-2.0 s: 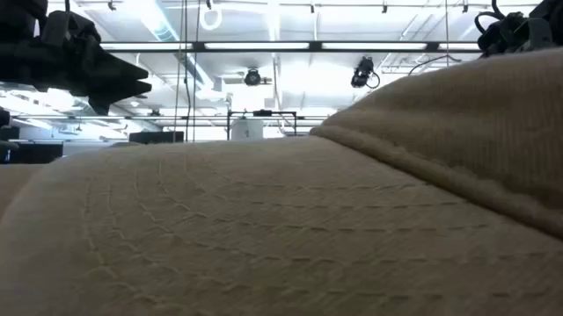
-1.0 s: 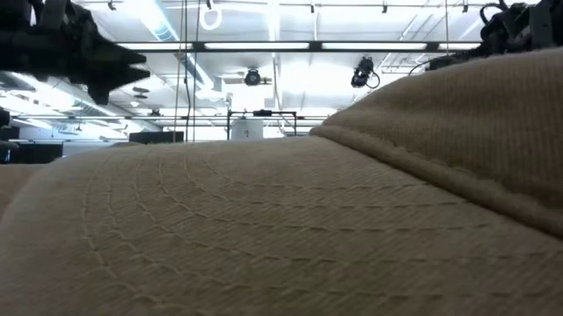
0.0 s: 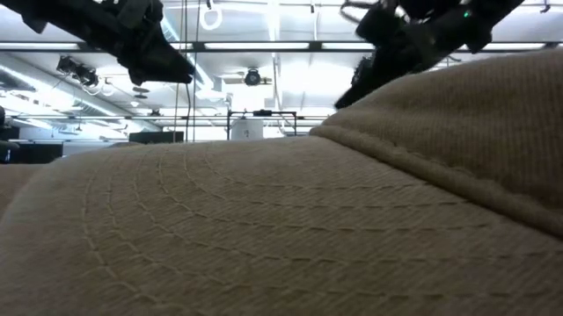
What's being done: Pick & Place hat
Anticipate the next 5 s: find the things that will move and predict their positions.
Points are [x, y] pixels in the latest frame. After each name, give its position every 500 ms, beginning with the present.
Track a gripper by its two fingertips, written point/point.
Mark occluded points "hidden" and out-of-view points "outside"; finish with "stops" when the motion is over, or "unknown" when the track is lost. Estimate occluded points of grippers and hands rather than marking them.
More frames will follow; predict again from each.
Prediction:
robot's right gripper: [340, 108]/[335, 113] [340, 183]/[339, 181] [338, 168]/[338, 168] [332, 59]/[333, 59] [352, 118]/[353, 118] [352, 151]/[353, 151] [349, 150]/[356, 149] [356, 138]/[363, 136] [354, 140]/[365, 140] [346, 149]/[357, 149] [349, 151]/[350, 151]

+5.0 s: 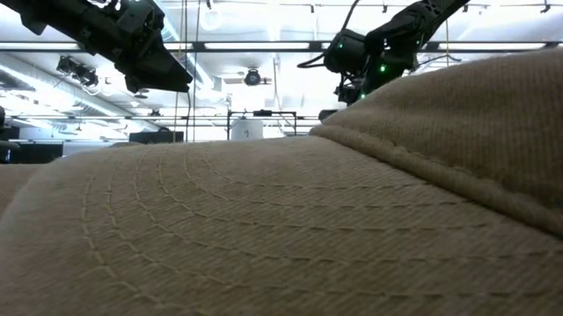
dark blue cap: hidden hidden hidden hidden hidden hidden hidden hidden hidden [276, 61] [325, 75]
robot's right gripper: [349, 151]/[350, 151] [357, 127]/[357, 128] [365, 157]/[366, 157] [359, 157]/[369, 156] [347, 121]/[359, 121] [285, 76]/[291, 83] [239, 103]/[246, 109] [232, 168]/[241, 168] [239, 175]/[240, 175] [261, 84]/[261, 85] [355, 67]/[355, 67]

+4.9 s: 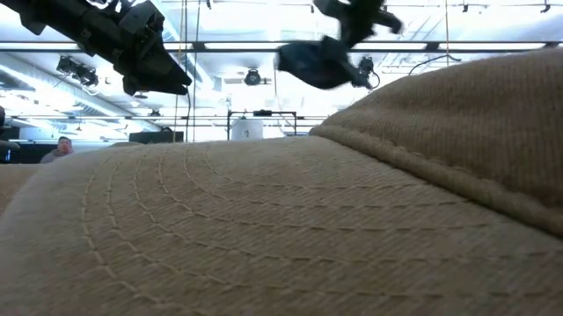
dark blue cap: [320, 64] [347, 118] hidden hidden hidden hidden hidden hidden hidden hidden hidden
robot's left gripper: [187, 93]/[190, 84] [187, 93]/[190, 85] [187, 93]/[190, 85] [186, 93]/[190, 85] [186, 93]/[190, 85] [187, 92]/[190, 83] [181, 95]/[187, 92] [162, 147]/[172, 148] [141, 171]/[152, 175] [130, 179]/[141, 184] [141, 191]/[142, 191]
robot's right gripper: [341, 57]/[342, 57] [364, 109]/[366, 109] [372, 154]/[374, 154] [376, 162]/[379, 162] [348, 125]/[358, 125] [323, 89]/[330, 91] [308, 69]/[313, 73] [309, 71]/[314, 75] [313, 77]/[319, 80] stops

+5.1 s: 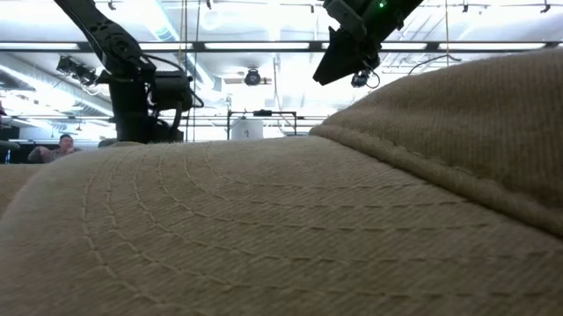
tan cap: hidden hidden hidden hidden [230, 156] [245, 151] [257, 147] [315, 115] [408, 61] [561, 44] hidden
robot's left gripper: [145, 189]/[145, 189] [186, 148]/[186, 148] [180, 159]/[182, 160] [175, 179]/[178, 185] [210, 155]/[210, 155] [244, 126]/[244, 126] [238, 123]/[237, 123] [234, 113]/[236, 118] [211, 88]/[216, 90] [204, 93]/[209, 94] [204, 93]/[210, 94]
robot's right gripper: [315, 78]/[321, 82] [318, 82]/[324, 85] [321, 81]/[327, 85] [319, 88]/[323, 92] [266, 89]/[269, 90] [241, 125]/[246, 123] [253, 139]/[255, 139] [282, 142]/[283, 142] outside outside outside

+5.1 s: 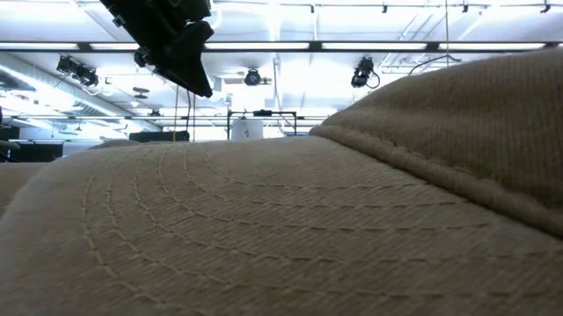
robot's left gripper: [204, 93]/[210, 94] [204, 93]/[210, 94] [205, 93]/[211, 93] [211, 89]/[217, 89] [212, 91]/[218, 90] [212, 91]/[218, 90] [212, 91]/[218, 90] [212, 91]/[218, 90] [211, 99]/[216, 96] [229, 84]/[234, 78] [229, 84]/[234, 78]
robot's right gripper: outside outside outside outside outside outside outside outside [550, 22]/[519, 39] outside/[437, 12] [413, 116]/[364, 133]

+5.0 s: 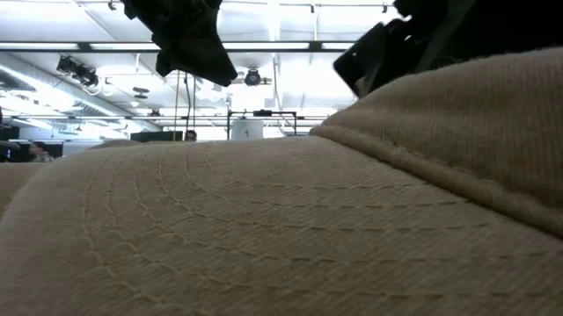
tan cap: [369, 202] [373, 209] hidden hidden [560, 72] [550, 91] [549, 131] [543, 129] [532, 128] stops
robot's left gripper: [229, 84]/[234, 78] [229, 84]/[234, 79] [229, 84]/[233, 79] [229, 84]/[233, 79] [229, 84]/[234, 79] [229, 84]/[234, 79] [229, 84]/[234, 79] [229, 83]/[234, 78] [229, 83]/[234, 78] [229, 84]/[234, 79] [217, 79]/[215, 70]
robot's right gripper: [413, 116]/[364, 133] [350, 176]/[346, 176] outside outside outside outside outside outside outside outside outside

